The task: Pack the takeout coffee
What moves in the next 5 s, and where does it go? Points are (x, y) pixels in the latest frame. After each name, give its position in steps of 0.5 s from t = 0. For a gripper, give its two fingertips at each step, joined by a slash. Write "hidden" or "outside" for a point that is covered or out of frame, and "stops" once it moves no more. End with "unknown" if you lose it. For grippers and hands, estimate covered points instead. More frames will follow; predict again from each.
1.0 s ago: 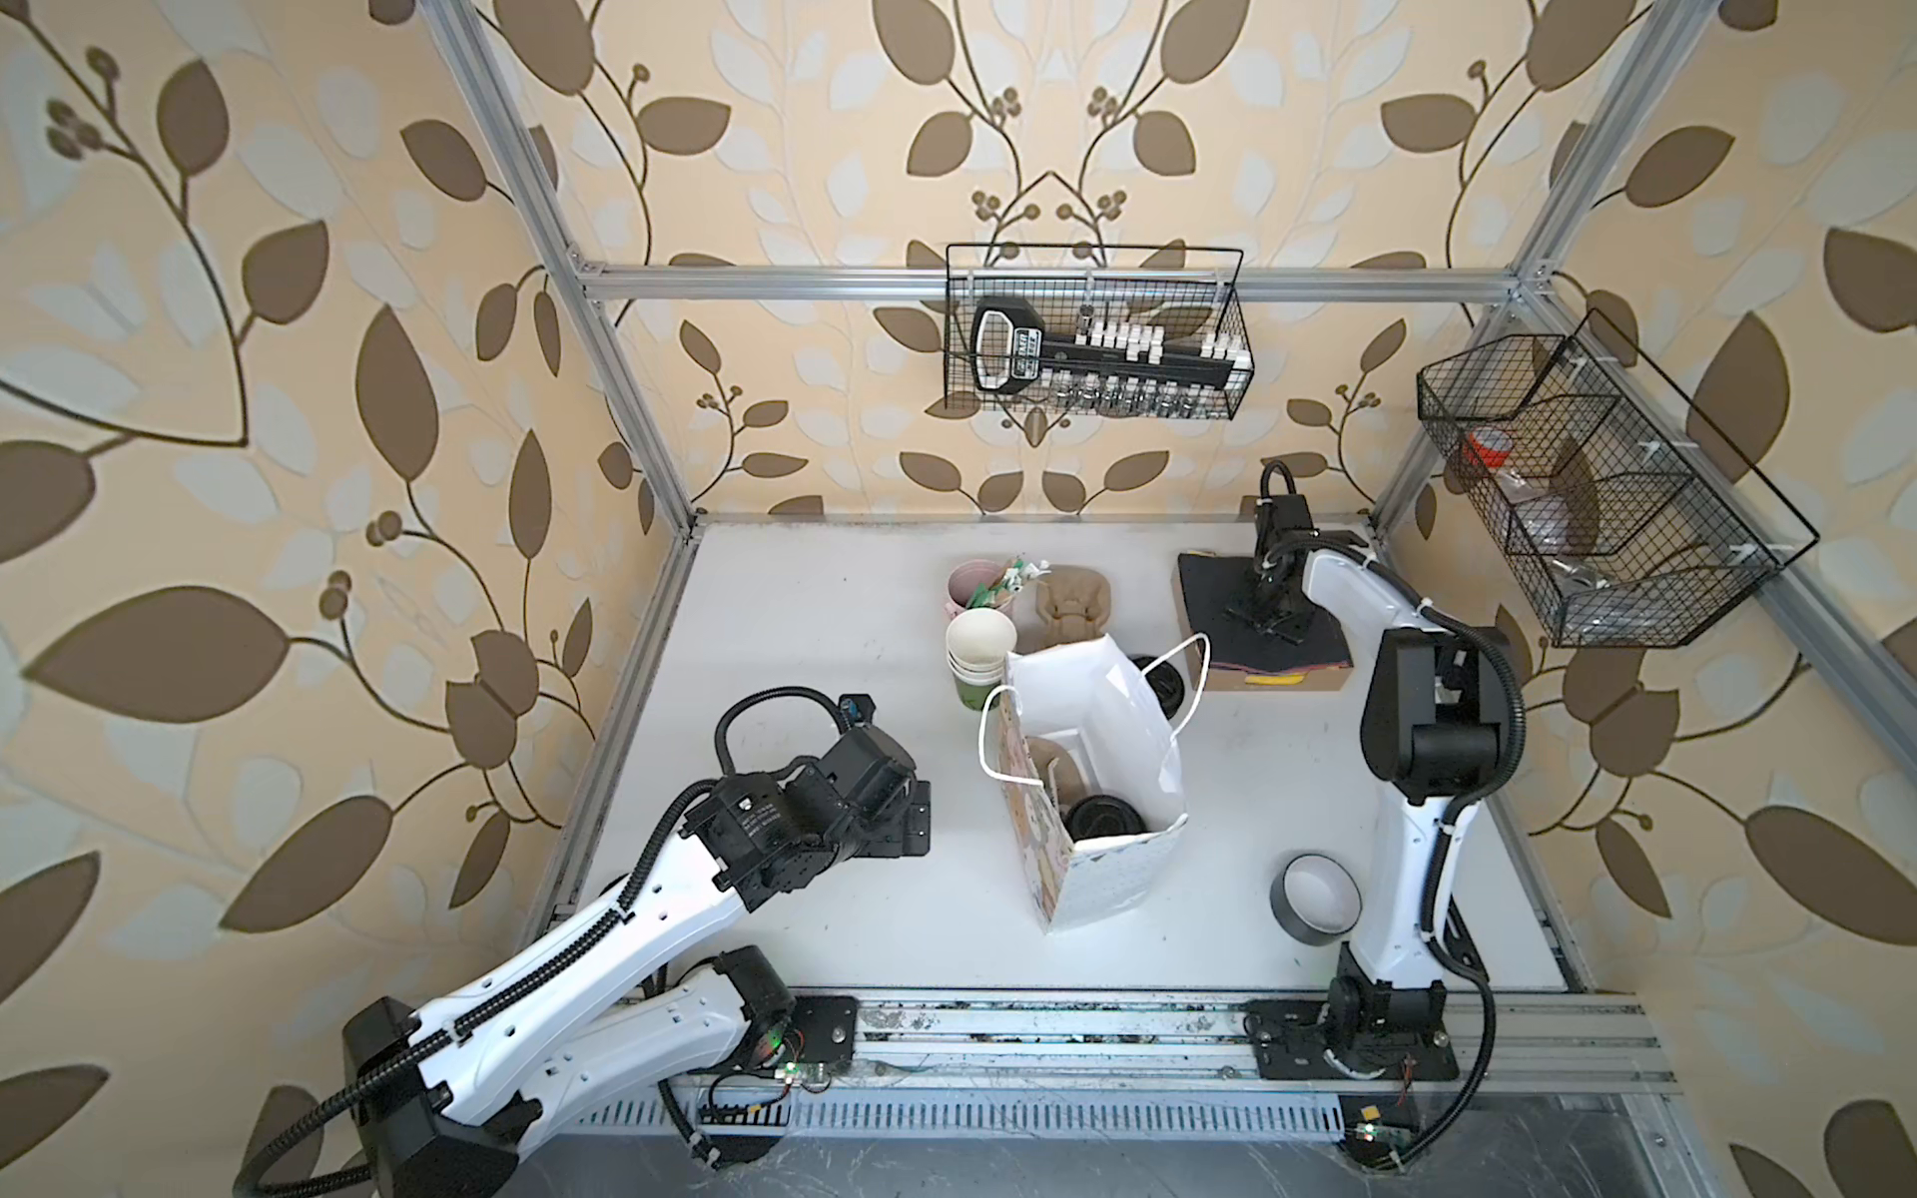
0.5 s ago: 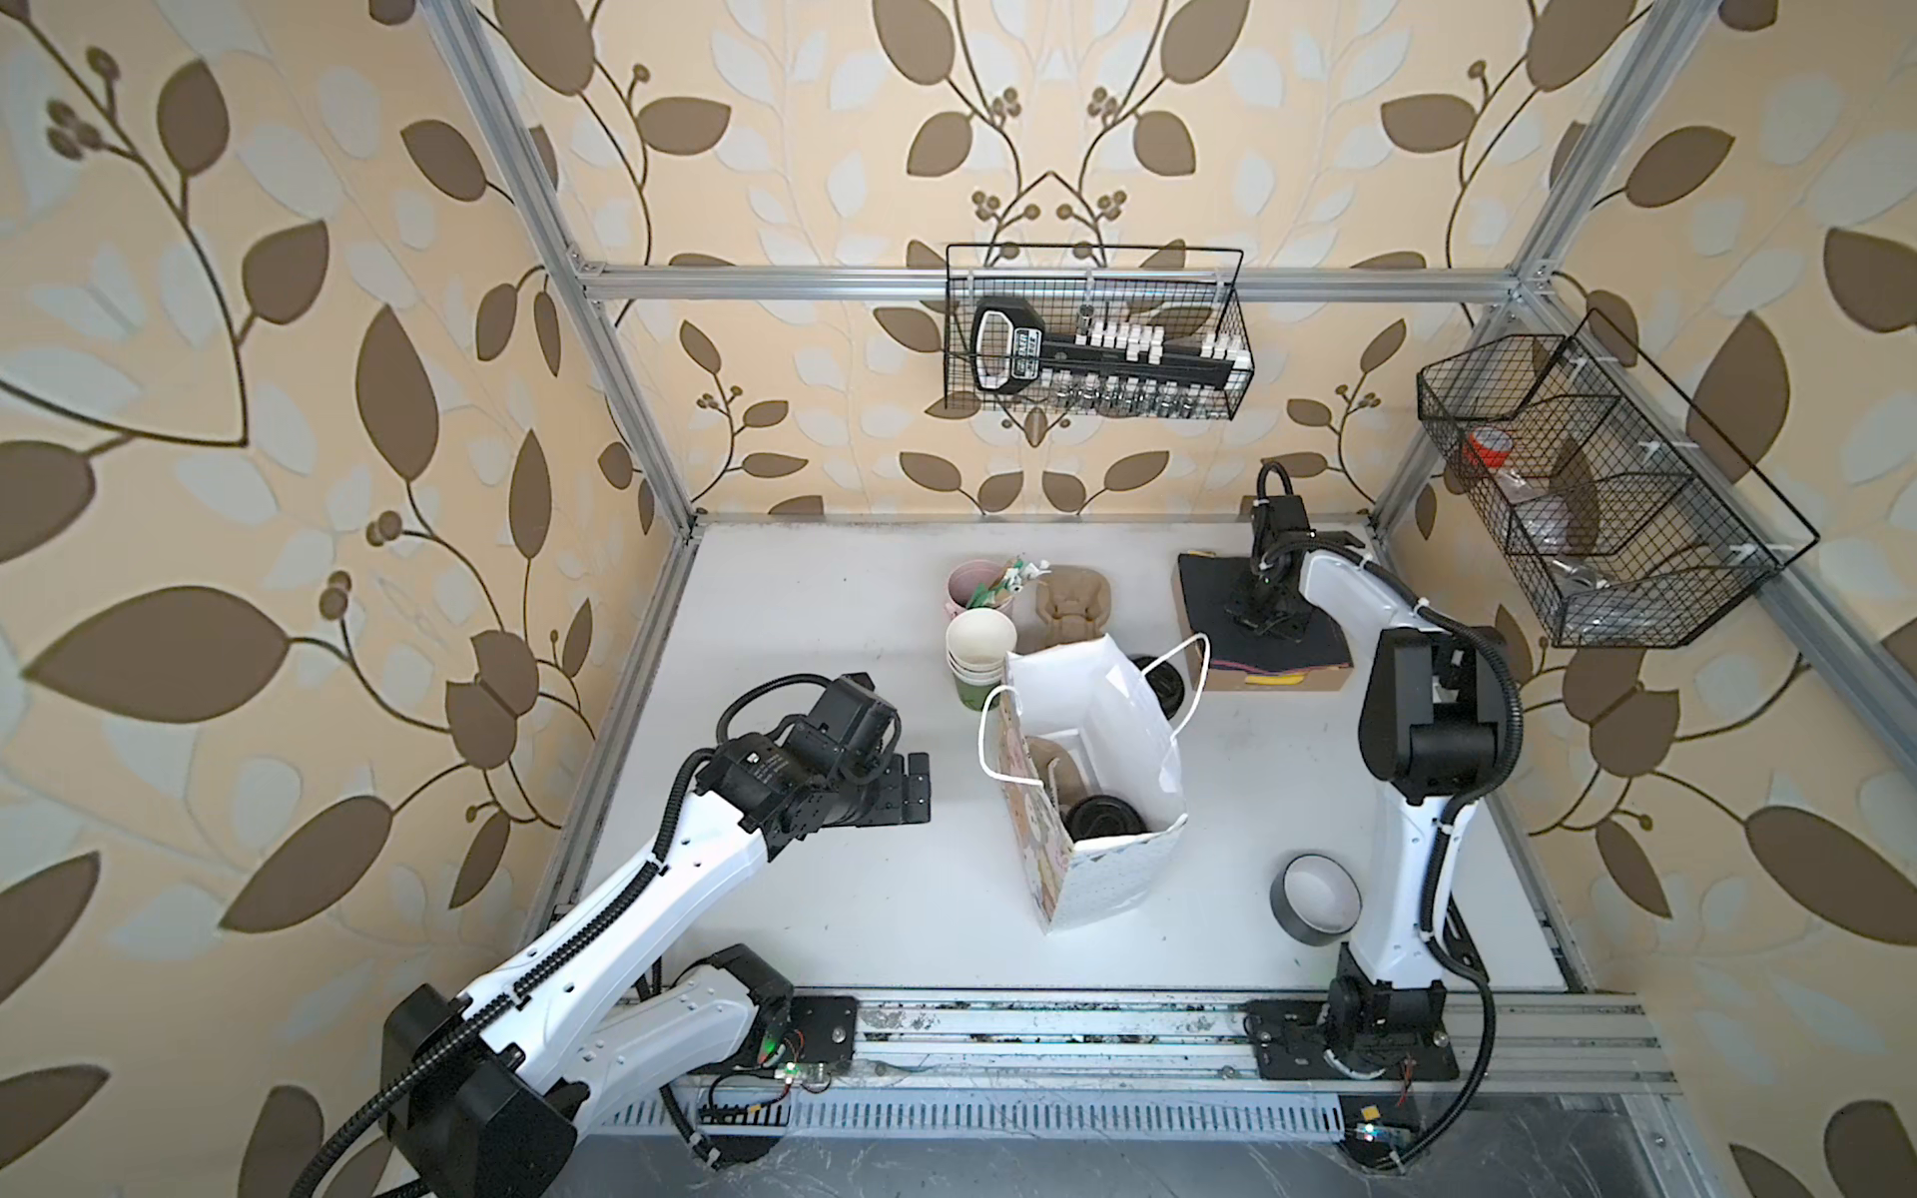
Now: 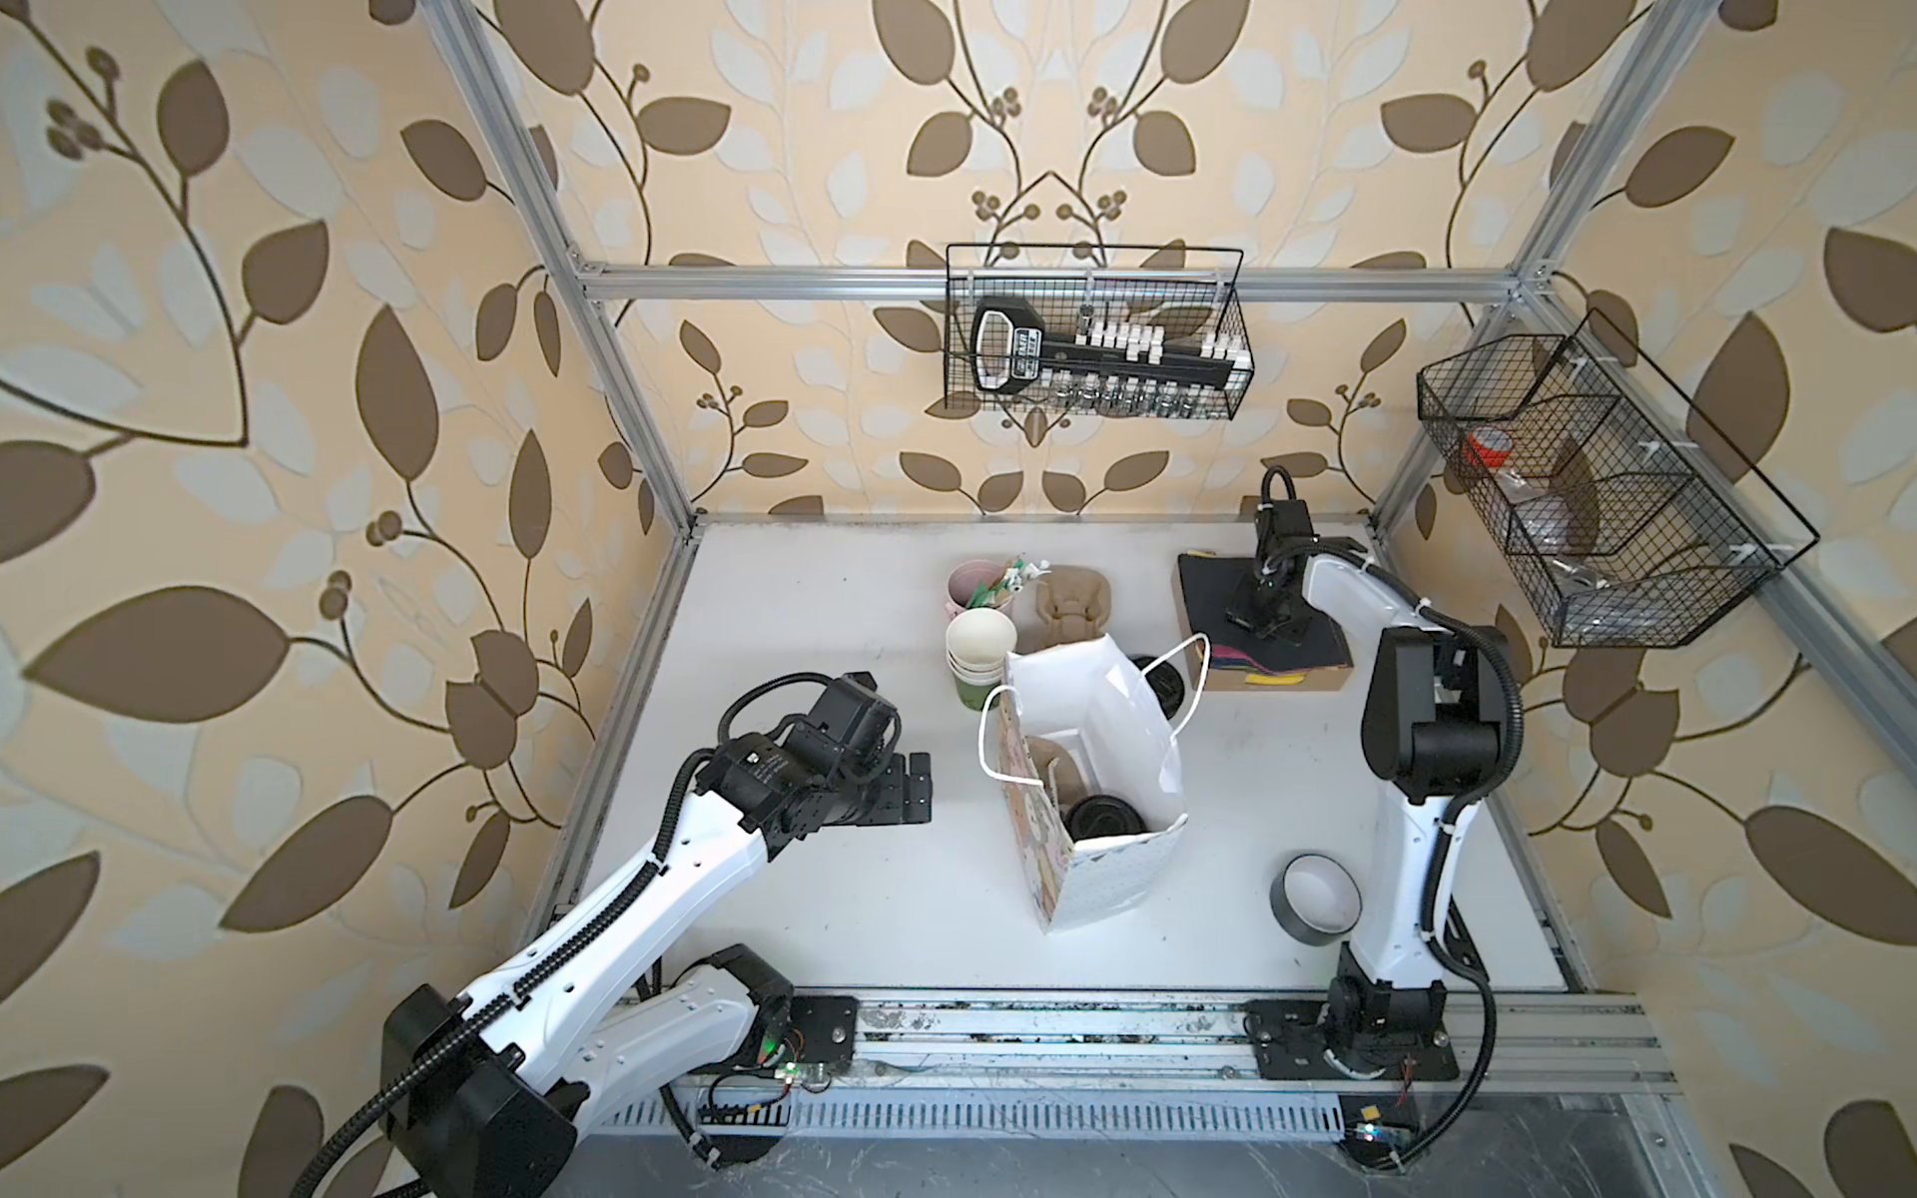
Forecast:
black napkin: (1261, 611) (1261, 611) (1261, 611) (1260, 610) (1258, 608) (1257, 606) (1262, 588) (1268, 548) (1226, 568) (1172, 626) (1118, 684)
robot's right gripper: (1253, 628)/(1255, 629) (1260, 624)/(1261, 624) (1217, 602)/(1258, 623) (1207, 629)/(1252, 652) (1223, 630)/(1241, 640) (1233, 630)/(1241, 634) (1244, 617)/(1246, 618) (1277, 570)/(1279, 571) (1234, 615)/(1236, 615) (1082, 765)/(1085, 764) (1085, 786)/(1087, 786)

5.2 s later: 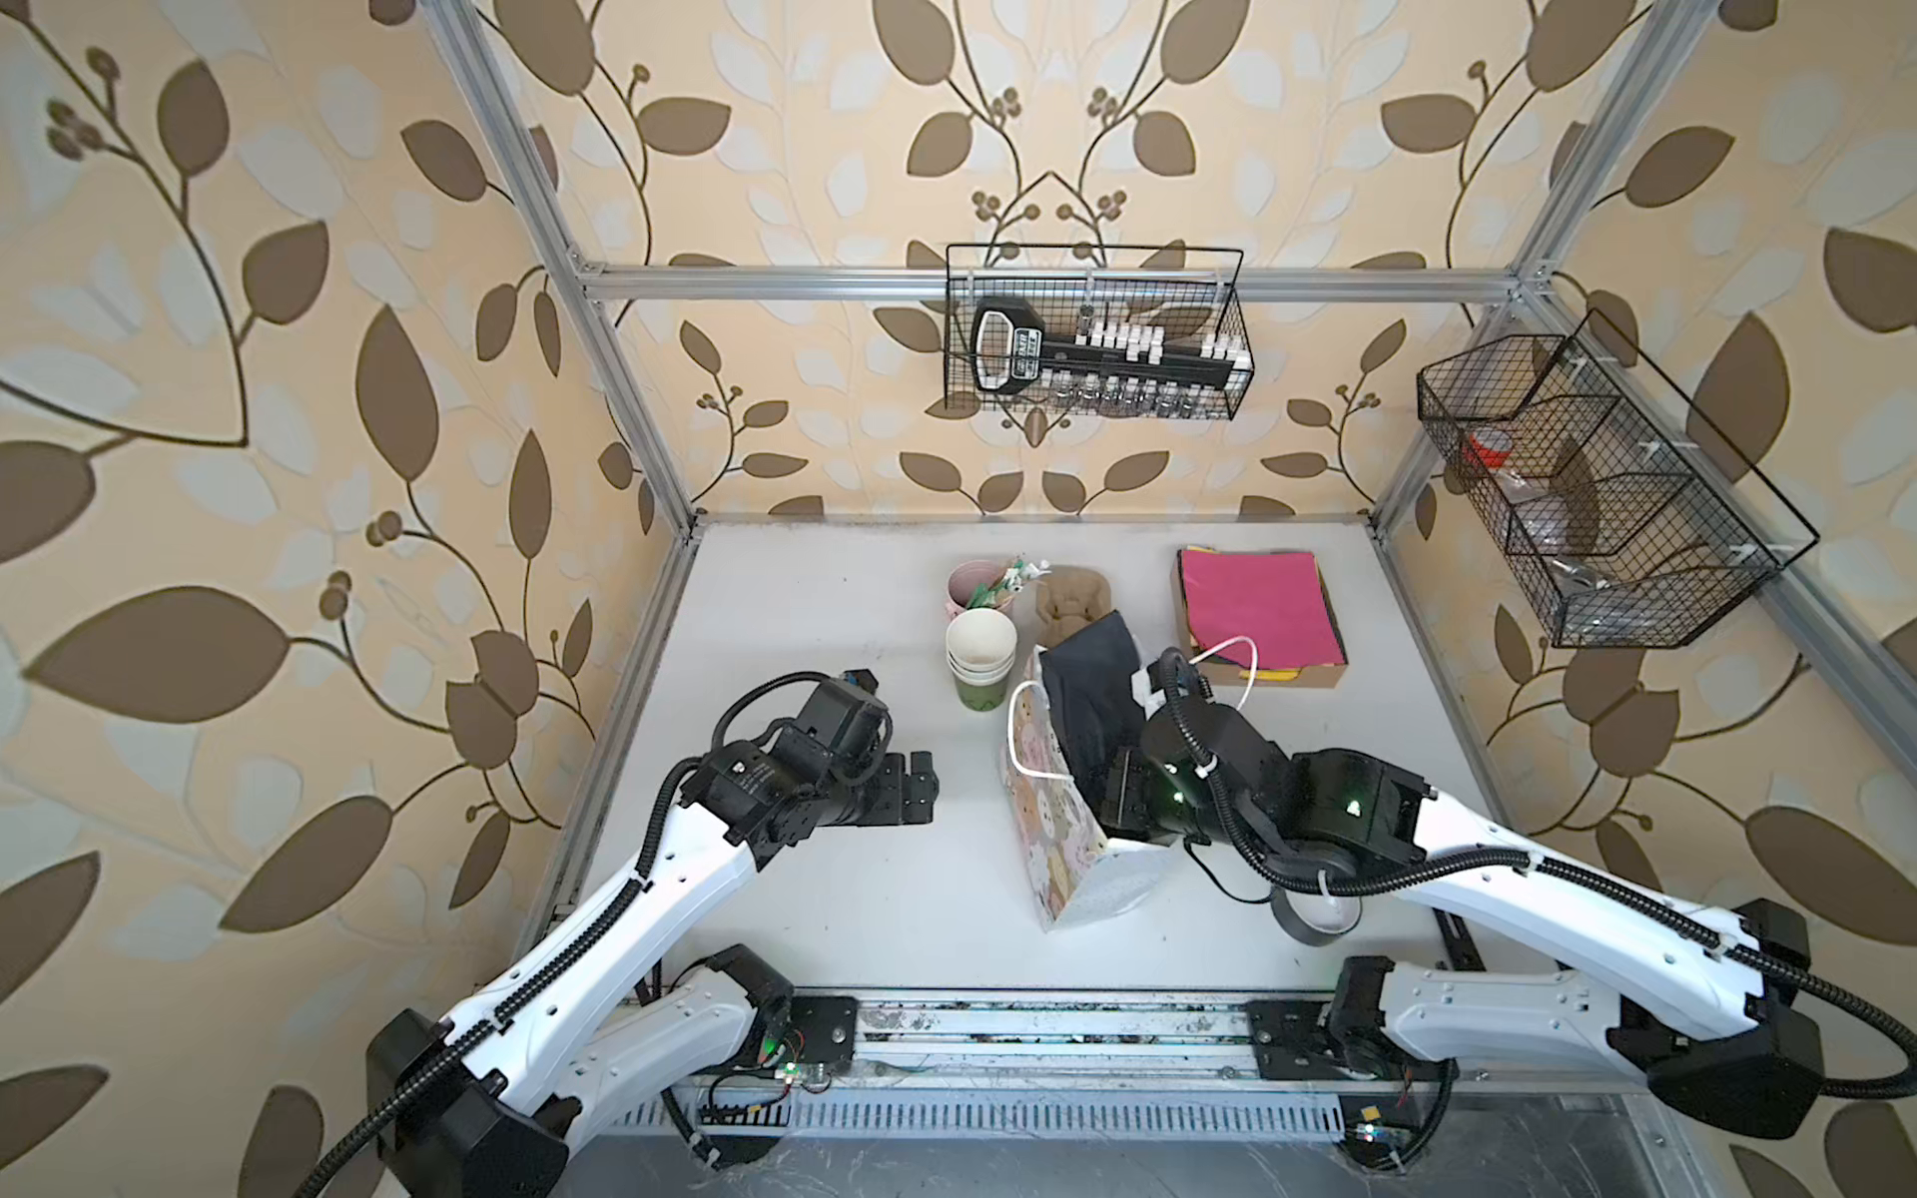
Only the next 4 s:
black napkin: (1096, 707) (1081, 743) stops
robot's left gripper: (855, 790)/(935, 787) (856, 791)/(935, 787) (856, 792)/(935, 789) (856, 795)/(936, 792) (800, 753)/(882, 741) (751, 720)/(835, 700) (750, 715)/(824, 703) (766, 712)/(837, 704) (766, 711)/(837, 703)
robot's right gripper: (1093, 777)/(1095, 778) (1067, 724)/(1100, 727) (1040, 721)/(1071, 718) (1231, 642)/(1285, 654) (1324, 663)/(1411, 696) (1304, 702)/(1388, 728) (1275, 711)/(1353, 727) (1266, 697)/(1344, 708) (1266, 697)/(1344, 708)

